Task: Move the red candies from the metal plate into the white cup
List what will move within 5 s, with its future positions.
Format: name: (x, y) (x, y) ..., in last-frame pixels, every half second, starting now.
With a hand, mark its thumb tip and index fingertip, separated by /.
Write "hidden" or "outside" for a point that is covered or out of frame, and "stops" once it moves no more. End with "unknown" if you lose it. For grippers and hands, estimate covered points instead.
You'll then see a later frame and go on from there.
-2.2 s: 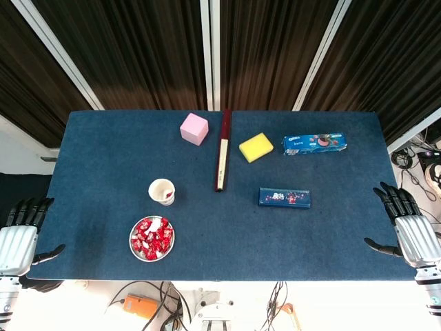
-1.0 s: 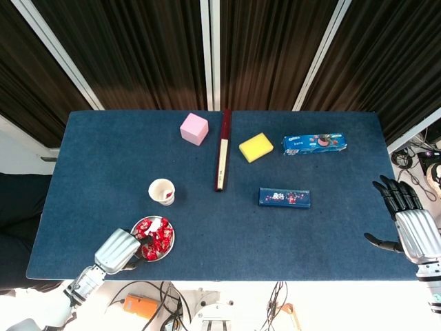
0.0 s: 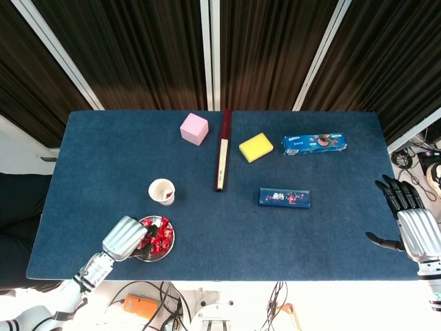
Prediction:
red wrapped candy: (145, 242) (177, 200) (164, 193) stops
red wrapped candy: (156, 246) (156, 246) (156, 246) (157, 246) (158, 246) (159, 247) (160, 247) (163, 219) (163, 192) stops
left robot hand: (150, 248)/(155, 231) (175, 205)/(180, 194) (165, 193)/(169, 176) (148, 214)/(152, 190) (153, 251)/(154, 239) (154, 251)/(164, 235) (156, 252)/(163, 239) (160, 223)/(164, 211) (160, 196)/(162, 186) (153, 204)/(155, 188) (149, 227)/(152, 205)

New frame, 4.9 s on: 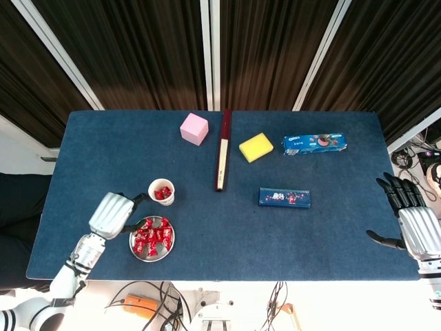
red wrapped candy: (167, 243) (167, 243) (167, 243) (164, 244) (161, 239) (163, 200) (164, 188) (165, 192) stops
left robot hand: (145, 221)/(148, 198) (163, 250)/(168, 234) (164, 250)/(170, 234) (161, 248)/(167, 236) (159, 245)/(164, 232) (165, 207)/(167, 194) (160, 193)/(163, 179) (138, 211)/(142, 190) (147, 236)/(153, 217) (163, 241)/(169, 221) (165, 242)/(171, 225)

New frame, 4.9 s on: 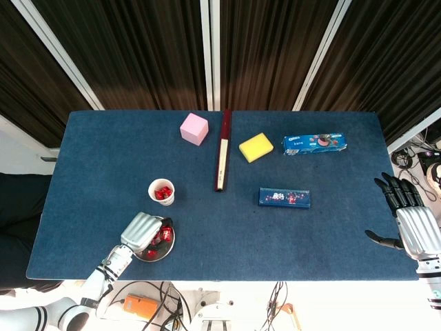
red wrapped candy: (167, 234) (165, 234) (165, 229) (169, 199) (166, 191) stops
red wrapped candy: hidden hidden (150, 235) (150, 235) (150, 235) (150, 235) (151, 234) (152, 233) (153, 233) (154, 232) (152, 217)
left robot hand: (165, 242)/(172, 224) (164, 240)/(169, 228) (165, 234)/(170, 222) (171, 203)/(174, 191) (165, 195)/(168, 175) (154, 210)/(159, 189) (152, 232)/(160, 214) (153, 237)/(162, 221) (153, 238)/(161, 224) (155, 236)/(163, 224) (159, 220)/(166, 207)

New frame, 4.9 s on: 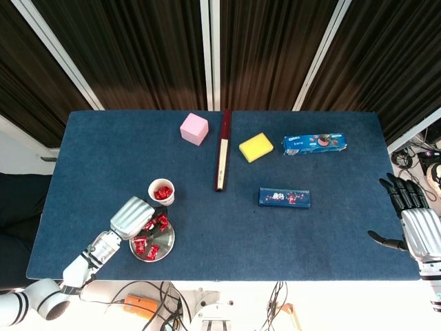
red wrapped candy: (150, 224) (158, 189) (157, 185) (155, 189) stops
red wrapped candy: (162, 223) (162, 223) (162, 223) (162, 223) (162, 223) (162, 223) (162, 223) (161, 225) (159, 226) (156, 223) (161, 211)
red wrapped candy: (144, 225) (144, 225) (144, 225) (144, 225) (144, 225) (144, 225) hidden hidden (143, 232) (142, 236) (142, 237)
red wrapped candy: (140, 236) (140, 236) (140, 236) (140, 236) (140, 236) (140, 236) hidden hidden (139, 246) stops
left robot hand: (158, 227)/(165, 214) (163, 193)/(166, 181) (161, 190)/(163, 179) (159, 195)/(161, 178) (150, 208)/(152, 189) (158, 230)/(162, 214) (159, 231)/(166, 214) (158, 232)/(165, 216) (157, 232)/(162, 217) (158, 230)/(160, 217) (162, 216)/(164, 205)

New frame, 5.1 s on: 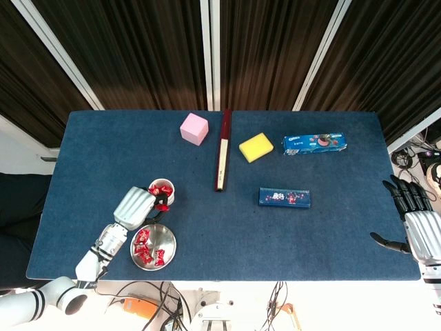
red wrapped candy: (162, 208) (166, 188) stops
red wrapped candy: (142, 237) (142, 237) (142, 237) (142, 237) (142, 236) (143, 236) (146, 238) (150, 239) (151, 216) (157, 193) (161, 187)
left robot hand: (163, 212)/(165, 202) (168, 193)/(170, 181) (156, 199)/(161, 178) (136, 214)/(140, 190) (136, 242)/(143, 222) (141, 244)/(148, 226) (143, 243)/(148, 228) (145, 245)/(150, 231) (148, 222)/(150, 210) (153, 199)/(155, 187) (156, 193)/(159, 178)

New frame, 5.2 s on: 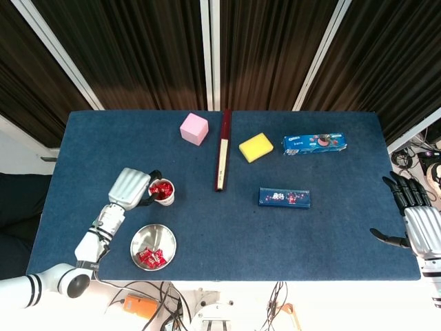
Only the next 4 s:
red wrapped candy: (144, 254) (144, 254) (145, 254) (145, 254) (143, 254) (144, 253) (152, 229) (162, 199) (162, 187)
left robot hand: (157, 194)/(161, 177) (133, 211)/(136, 193) (141, 253)/(150, 234) (143, 259)/(152, 244) (143, 259)/(151, 248) (146, 256)/(152, 248) (155, 232)/(160, 224) (166, 204)/(169, 196) (167, 194)/(169, 184)

